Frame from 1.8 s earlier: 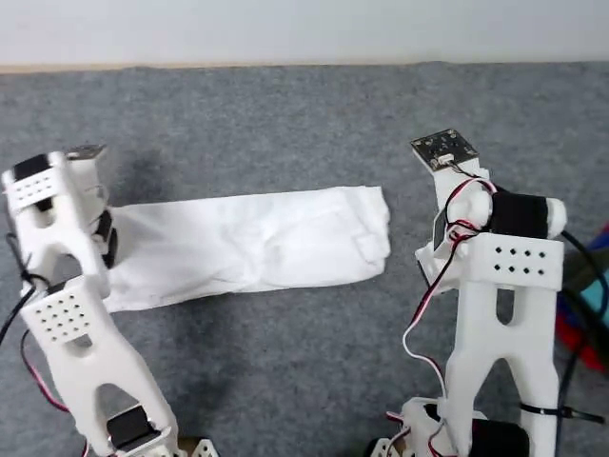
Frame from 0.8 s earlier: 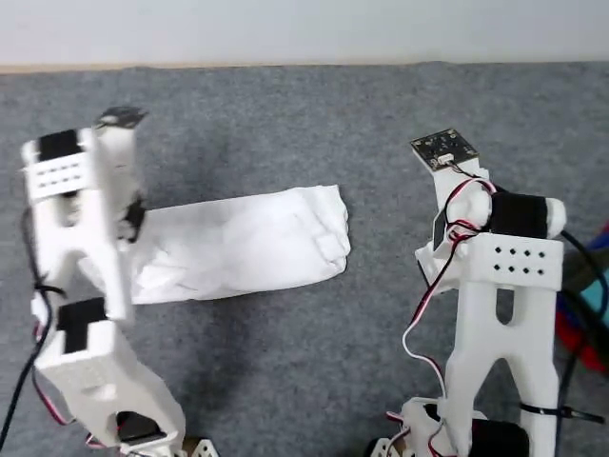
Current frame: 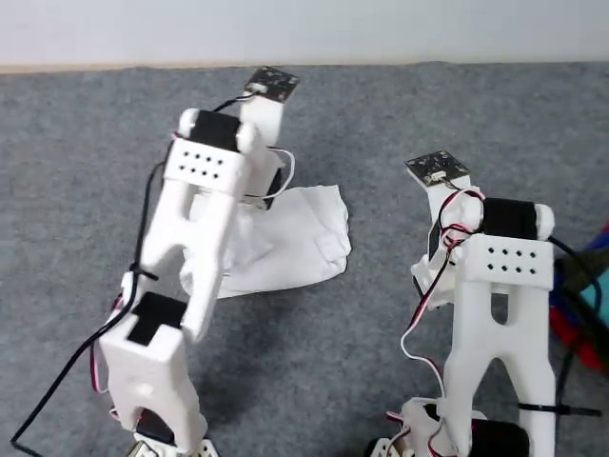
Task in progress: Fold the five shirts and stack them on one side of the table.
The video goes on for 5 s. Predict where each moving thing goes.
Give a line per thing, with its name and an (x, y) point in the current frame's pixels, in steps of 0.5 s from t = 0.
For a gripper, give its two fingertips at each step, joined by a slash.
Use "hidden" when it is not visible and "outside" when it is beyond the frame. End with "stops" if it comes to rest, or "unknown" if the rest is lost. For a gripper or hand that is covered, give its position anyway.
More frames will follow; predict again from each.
white shirt: (266, 241) (276, 240) (278, 240) (280, 240) (281, 240) (281, 240) (281, 240) (281, 240) (282, 240) (284, 240) (287, 240)
left gripper: (255, 213)/(261, 215) (304, 217)/(310, 220) (316, 219)/(326, 225) (328, 222)/(342, 229) (286, 188)/(307, 196) (167, 177)/(191, 179) (63, 215)/(88, 210) (37, 266)/(61, 258) (33, 284)/(56, 275) (33, 287)/(57, 278) (34, 289)/(58, 281)
right gripper: (446, 289)/(422, 303) (446, 289)/(422, 303) (446, 289)/(422, 303) (446, 289)/(422, 303) (446, 288)/(422, 302) (423, 269)/(398, 279) (377, 240)/(350, 246) (341, 224)/(314, 227) (338, 223)/(314, 225) (337, 221)/(319, 225) (336, 220)/(324, 224)

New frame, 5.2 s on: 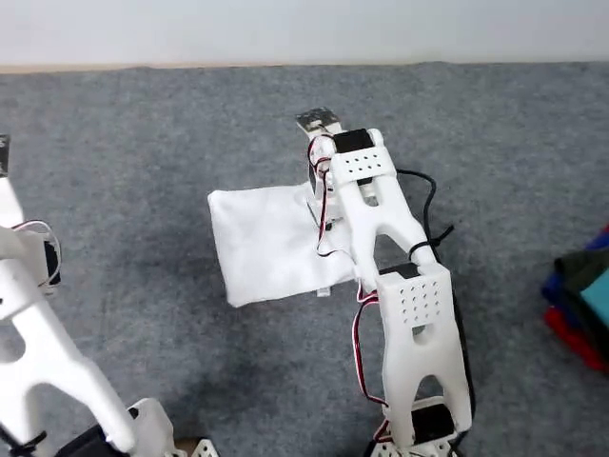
white shirt: (288, 240) (290, 222) stops
left gripper: (34, 290)/(58, 282) (31, 294)/(55, 285) (32, 295)/(56, 286) (34, 296)/(58, 287) (38, 308)/(62, 299) (53, 343)/(77, 333) (59, 352)/(83, 343) (70, 363)/(94, 355) stops
right gripper: (336, 219)/(326, 224) (332, 200)/(327, 205) (323, 191)/(318, 198) (330, 174)/(322, 187) (341, 164)/(328, 177) (358, 173)/(339, 185) (381, 187)/(355, 195) (401, 249)/(372, 255) (371, 260)/(337, 253) (329, 254)/(293, 241) (319, 243)/(286, 231)

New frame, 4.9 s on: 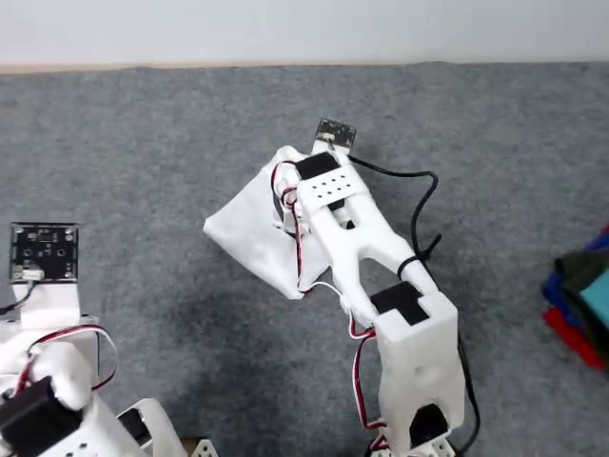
white shirt: (288, 220) (288, 216) (284, 205) (283, 199) (295, 194) (345, 191) (426, 194) (500, 197) (549, 216) (585, 247) (606, 281)
right gripper: (321, 244)/(286, 231) (312, 238)/(284, 229) (304, 227)/(293, 223) (305, 220)/(298, 217) (319, 207)/(312, 204) (370, 194)/(363, 191) (447, 187)/(442, 184) (524, 189)/(519, 184) outside outside outside

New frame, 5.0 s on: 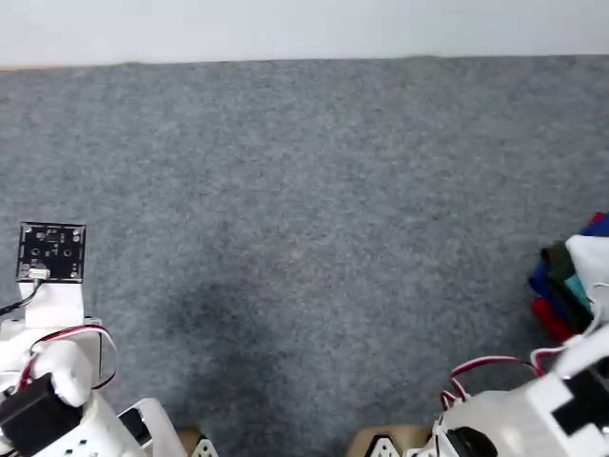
white shirt: (606, 281) (607, 321) (607, 335) (607, 326) (607, 319) (607, 320) stops
left gripper: (74, 365)/(98, 360) (74, 365)/(98, 360) (74, 365)/(98, 360) (74, 365)/(98, 360) (74, 365)/(98, 360) (75, 365)/(99, 360) (76, 365)/(100, 361) (76, 365)/(100, 361) (74, 362)/(98, 356) (74, 357)/(98, 349) (93, 329)/(115, 320)
right gripper: outside outside outside outside outside outside outside (607, 306)/(598, 288) (605, 287)/(590, 270) (587, 280)/(569, 263) (542, 289)/(523, 279)

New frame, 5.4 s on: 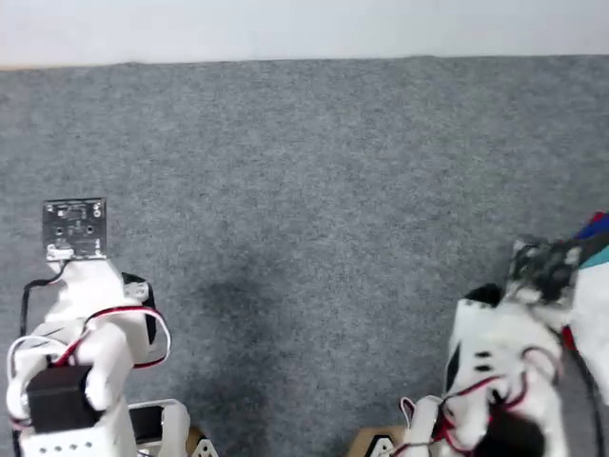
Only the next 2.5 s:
left gripper: (116, 293)/(138, 287) (138, 289)/(157, 283) (166, 289)/(184, 288) (175, 303)/(187, 304) stops
right gripper: (496, 297)/(476, 295) (461, 308)/(442, 309) (410, 317)/(394, 319) (405, 330)/(392, 331) (404, 338)/(392, 339) (404, 338)/(392, 339)

